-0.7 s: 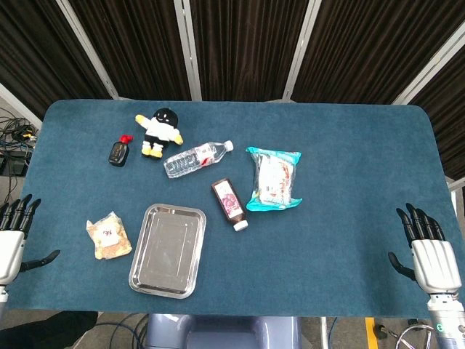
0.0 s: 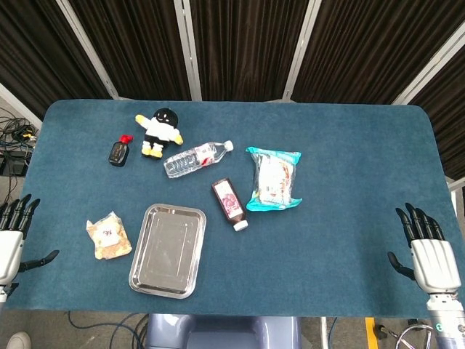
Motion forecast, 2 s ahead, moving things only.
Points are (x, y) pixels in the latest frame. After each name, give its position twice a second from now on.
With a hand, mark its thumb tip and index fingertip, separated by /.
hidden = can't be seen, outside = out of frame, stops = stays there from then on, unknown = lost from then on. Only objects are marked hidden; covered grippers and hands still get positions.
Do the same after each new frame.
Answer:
left robot hand: (58, 251)/(39, 199) (67, 254)/(55, 204) (84, 256)/(82, 211) (100, 254)/(100, 218) (101, 252)/(98, 224)

